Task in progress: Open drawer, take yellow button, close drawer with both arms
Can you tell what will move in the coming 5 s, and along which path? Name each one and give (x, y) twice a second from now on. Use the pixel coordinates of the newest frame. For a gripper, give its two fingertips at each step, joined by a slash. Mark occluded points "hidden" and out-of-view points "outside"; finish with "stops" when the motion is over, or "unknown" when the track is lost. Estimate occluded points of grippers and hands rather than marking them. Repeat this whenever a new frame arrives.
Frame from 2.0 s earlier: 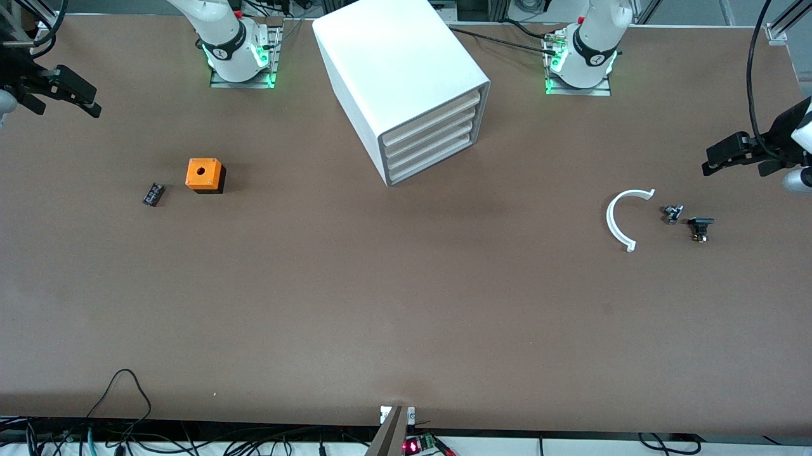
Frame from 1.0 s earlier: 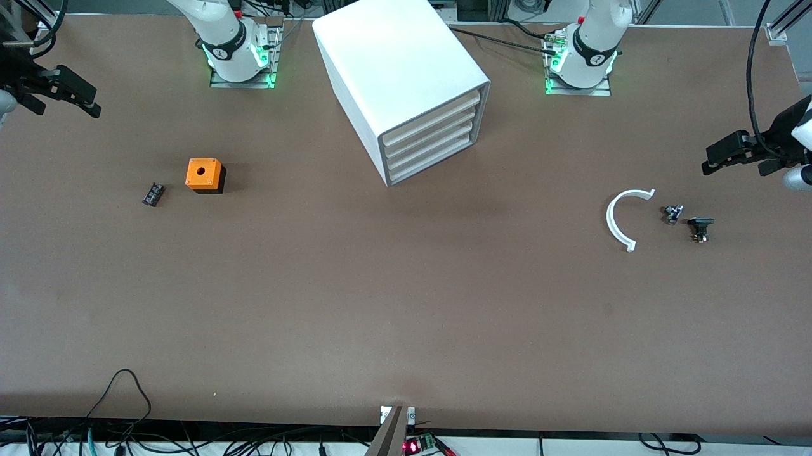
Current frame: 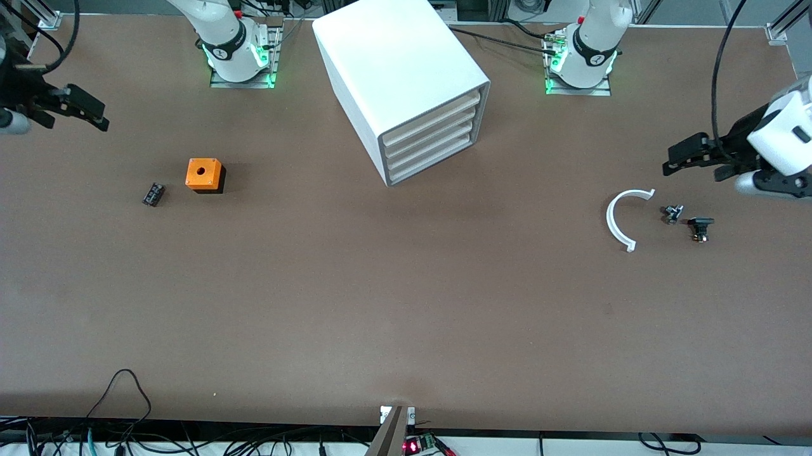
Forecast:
white drawer: (416, 81) (416, 81) (416, 81) (416, 81) (418, 84) (425, 101) (436, 123) (450, 145) stops
yellow push button with dark body: hidden hidden hidden hidden hidden hidden (431, 132) (445, 155) (445, 156) (445, 156) hidden
robot's left gripper: (666, 171)/(715, 176) (589, 177)/(629, 187) (529, 160)/(554, 169) (473, 128)/(491, 141) (451, 111)/(467, 123) (446, 107)/(454, 113) (468, 146)/(472, 149) (480, 172)/(488, 176) (509, 199)/(532, 213) (571, 227)/(601, 242) (652, 210)/(693, 225)
robot's right gripper: (56, 125)/(106, 128) (90, 159)/(138, 159) (90, 160)/(138, 160) (112, 167)/(156, 165) (147, 175)/(193, 167) (152, 176)/(197, 165) (173, 189)/(217, 175) (250, 219)/(289, 194) (353, 210)/(379, 173) (415, 186)/(423, 145) (436, 184)/(433, 146)

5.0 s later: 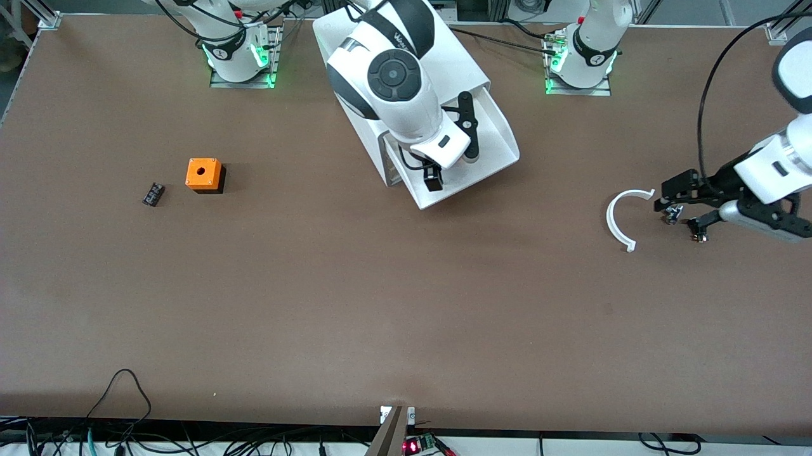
yellow push button with dark body: hidden hidden hidden hidden hidden hidden (451, 152) (418, 173) (314, 225) hidden (181, 250)
robot's left gripper: (657, 208)/(699, 223) (690, 195)/(740, 199) (705, 171)/(757, 170) (706, 171)/(757, 166) (708, 171)/(760, 165) (708, 171)/(760, 165) (708, 171)/(760, 165) (682, 185)/(732, 177) (581, 217)/(620, 204) (514, 227)/(544, 210) (476, 207)/(503, 188)
robot's right gripper: (437, 184)/(434, 145) (437, 180)/(430, 143) (437, 178)/(428, 143) (439, 177)/(430, 144) (440, 171)/(435, 153) (441, 169)/(436, 154) (446, 161)/(443, 145) (407, 178)/(415, 161) (293, 222)/(310, 212) (230, 230)/(249, 228) (172, 238)/(189, 236)

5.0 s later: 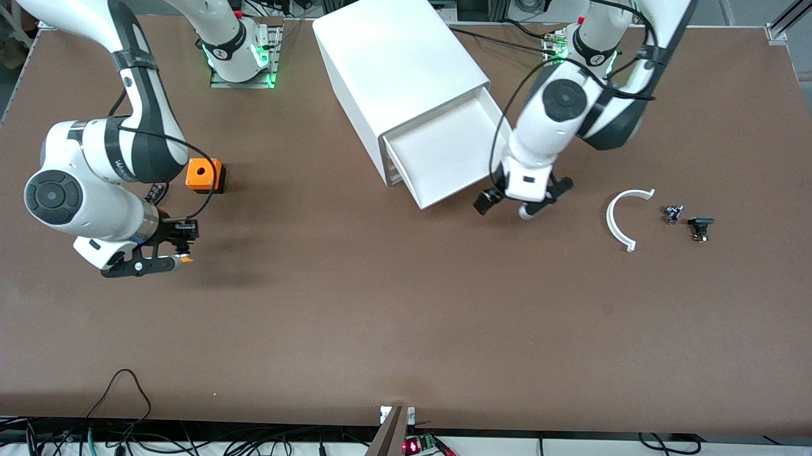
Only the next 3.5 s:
white drawer: (450, 146) (434, 120) (425, 99) (419, 88) (418, 85) stops
yellow push button with dark body: (181, 251) (175, 243) (189, 240) (196, 238) stops
robot's left gripper: (480, 210)/(508, 191) (446, 178)/(475, 162) (427, 153)/(458, 141) (426, 151)/(457, 139) (424, 146)/(456, 135) (428, 150)/(460, 138) (484, 186)/(520, 175) (592, 193)/(637, 187)
robot's right gripper: (173, 238)/(191, 236) (166, 235)/(181, 232) (167, 234)/(185, 229) (150, 228)/(186, 221) (139, 220)/(178, 215) (134, 205)/(178, 203) (139, 196)/(189, 194) (50, 190)/(100, 197)

